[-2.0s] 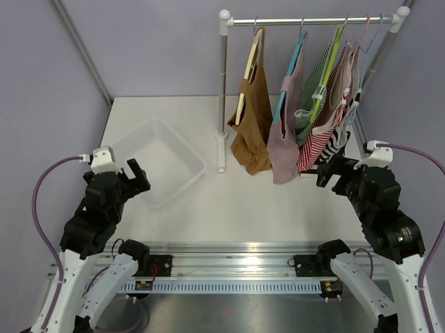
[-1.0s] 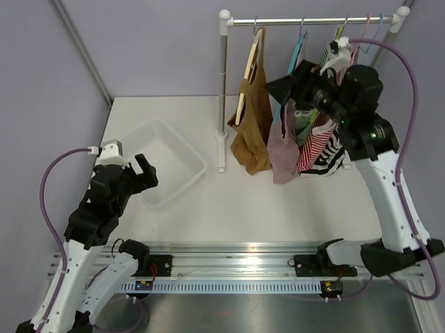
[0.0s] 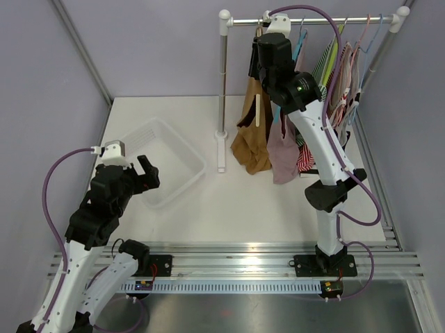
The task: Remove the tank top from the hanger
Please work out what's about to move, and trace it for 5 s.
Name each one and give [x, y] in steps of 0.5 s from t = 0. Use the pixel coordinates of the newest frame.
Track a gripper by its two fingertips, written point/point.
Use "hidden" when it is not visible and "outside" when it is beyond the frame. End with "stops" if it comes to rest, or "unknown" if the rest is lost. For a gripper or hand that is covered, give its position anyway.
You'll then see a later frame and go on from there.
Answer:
brown tank top: [254, 121] [254, 120] [255, 119] [255, 119] [256, 117] [259, 126] [265, 172] [264, 189] stops
cream hanger: [258, 74] [261, 73] [263, 72] [263, 71] [271, 70] [270, 99] [275, 163] [280, 173] [278, 166] [280, 167] [280, 169]
pink tank top: [286, 125] [286, 125] [286, 125] [286, 125] [288, 125] [289, 124] [287, 115] stops
turquoise hanger: [291, 73] [291, 73] [291, 73] [291, 73] [291, 73] [295, 74] stops
green striped tank top: [311, 101] [311, 101] [311, 101] [311, 101] [311, 101] [311, 101] [297, 117] stops
robot's left gripper: [130, 174]/[157, 169] [132, 174]/[158, 168] [132, 174]/[158, 169] [131, 174]/[158, 169] [131, 174]/[158, 169] [135, 163]/[161, 157] [195, 139]/[222, 144] [220, 137]/[240, 143] [220, 139]/[246, 148] [230, 139]/[249, 145] [234, 136]/[240, 137]
robot's right gripper: [256, 61]/[265, 62] [263, 61]/[265, 61] [264, 60]/[267, 60] [262, 59]/[265, 59] [270, 50]/[273, 49] [273, 88]/[276, 88] [279, 157]/[281, 156] [290, 171]/[291, 169] [287, 161]/[289, 159] [286, 162]/[288, 160] [286, 166]/[287, 164]

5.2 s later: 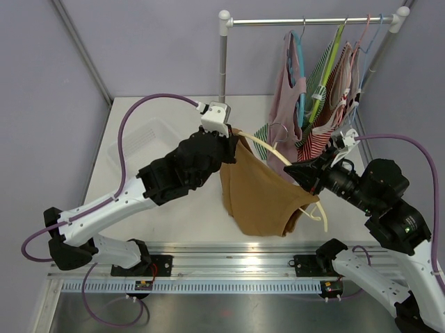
brown tank top: [263, 190] [262, 192] [257, 192] [242, 183] [251, 190] [264, 198] [271, 198] [268, 205] [262, 216] [258, 215] [258, 215]
cream hanger: [280, 170] [279, 173] [275, 175] [264, 165] [274, 175] [269, 153] [260, 123] [262, 105] [272, 100] [281, 102] [267, 71]
robot's left gripper: [236, 136]/[237, 136] [223, 133]/[223, 133] [213, 142]/[213, 142] [205, 152]/[205, 152] [185, 140]/[185, 140] [209, 149]/[209, 149] [251, 205]/[251, 205] [236, 229]/[236, 229] [216, 216]/[218, 217] [191, 200]/[217, 208] [182, 200]/[208, 209]
robot's right gripper: [286, 166]/[288, 164] [289, 172]/[291, 171] [291, 180]/[293, 178] [281, 159]/[283, 157] [293, 177]/[295, 175] [304, 173]/[306, 171] [287, 133]/[289, 131] [293, 115]/[296, 114] [301, 102]/[304, 101] [290, 92]/[293, 91] [271, 54]/[274, 53]

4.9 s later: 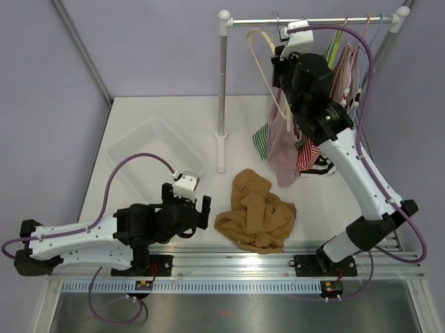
brown tank top: [258, 215] [258, 215] [258, 215] [258, 215] [259, 215] [256, 214] [216, 174] [179, 145] [164, 160] [161, 163] [161, 163]
cream hanger: [272, 73] [257, 67] [257, 72] [255, 69] [260, 70] stops
robot's left gripper: [183, 200]/[209, 209] [185, 200]/[211, 209] [212, 197]/[237, 209] [244, 206]/[266, 221] [255, 216]/[272, 229] [251, 209]/[251, 209] [210, 152]/[210, 152] [155, 120]/[155, 120] [130, 133]/[153, 122] [126, 135]/[151, 123] [149, 162]/[175, 160]
robot's right gripper: [276, 59]/[280, 58] [258, 54]/[261, 53] [251, 61]/[278, 56] [296, 103]/[327, 93] [296, 172]/[318, 154] [299, 178]/[320, 159] [300, 174]/[322, 156] [301, 172]/[324, 155] [297, 159]/[322, 148] [301, 121]/[330, 121] [306, 83]/[328, 84]

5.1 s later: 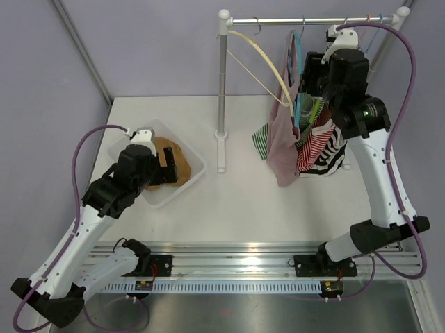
cream hanger: [260, 67] [260, 68] [260, 68] [260, 68] [259, 69] [257, 70] [254, 70] [251, 69] [248, 67] [248, 68] [250, 70]
pink tank top: [285, 117] [286, 117] [287, 116] [288, 115] [293, 115] [298, 132] [303, 166] [305, 188] [302, 193] [291, 189] [277, 190]
turquoise hanger: [298, 75] [298, 75] [301, 75] [304, 73] [308, 76] [312, 110] [317, 154] [321, 175] [319, 179] [308, 177] [285, 159]
robot's left gripper: [149, 170]/[176, 168] [150, 176]/[176, 176] [150, 176]/[177, 176] [151, 176]/[177, 177] [149, 174]/[176, 175] [155, 165]/[181, 165] [221, 143]/[248, 158] [260, 132]/[280, 147] [265, 134]/[267, 135] [235, 125]/[235, 125] [208, 136]/[208, 136]
robot's right gripper: [303, 76]/[322, 77] [296, 57]/[307, 57] [298, 63]/[301, 63] [300, 59]/[303, 59] [308, 59]/[311, 59] [310, 106]/[313, 106] [326, 153]/[329, 153] [321, 179]/[324, 177] [319, 181]/[322, 179] [311, 181]/[313, 179] [303, 177]/[305, 175]

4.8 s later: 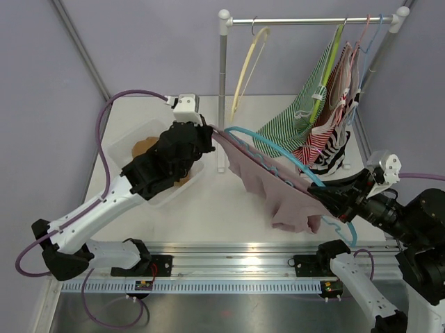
cream hanger: [250, 70] [252, 70] [258, 69] [258, 67] [260, 67] [256, 67] [253, 66] [247, 63] [268, 71] [256, 70] [255, 74]
pink tank top: [278, 186] [273, 199] [255, 213] stops
turquoise hanger: [296, 176] [263, 122] [283, 98] [312, 106] [307, 110] [313, 97] [305, 91] [289, 71] [281, 62] [276, 64] [276, 69]
robot's left gripper: [210, 127]/[210, 127] [222, 161]/[222, 161] [220, 186]/[220, 186] [200, 180]/[224, 188] [182, 183]/[207, 190] [182, 187]/[207, 195] [175, 184]/[201, 193] [169, 185]/[195, 194] [169, 186]/[195, 195] [173, 186]/[199, 194] [208, 188]/[231, 200]
robot's right gripper: [310, 185]/[312, 182] [288, 141]/[289, 139] [307, 121]/[309, 119] [315, 108]/[318, 108] [307, 103]/[310, 103] [321, 93]/[324, 92] [305, 84]/[308, 84] [286, 63]/[288, 62] [276, 50]/[279, 49] [270, 58]/[276, 57] [278, 54]/[304, 48]

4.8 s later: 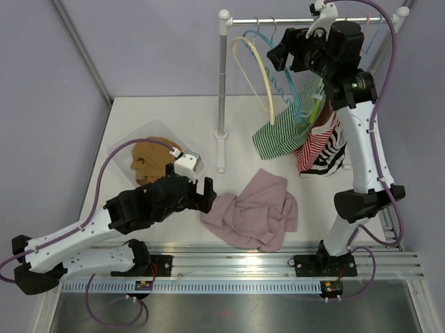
pink tank top: [253, 214] [258, 214] [262, 214] [237, 196] [190, 165] [159, 152] [156, 169] stops
turquoise hanger: [277, 69] [273, 70] [269, 72] [268, 72] [268, 72] [268, 72] [266, 73] stops
robot's left gripper: [191, 184]/[215, 194] [237, 201]/[257, 217] [256, 212]/[271, 225] [254, 211]/[254, 212] [200, 150]/[200, 150] [153, 122]/[154, 122] [149, 167]/[150, 166] [131, 162]/[148, 143] [122, 154]/[146, 142] [127, 171]/[153, 164] [132, 171]/[157, 166]
robot's right gripper: [269, 54]/[291, 50] [301, 91]/[330, 81] [297, 148]/[320, 134] [303, 160]/[325, 142] [304, 158]/[327, 141] [303, 155]/[326, 139] [301, 139]/[326, 131] [313, 99]/[343, 103] [322, 60]/[351, 65] [327, 72]/[338, 74] [328, 72]/[331, 72]

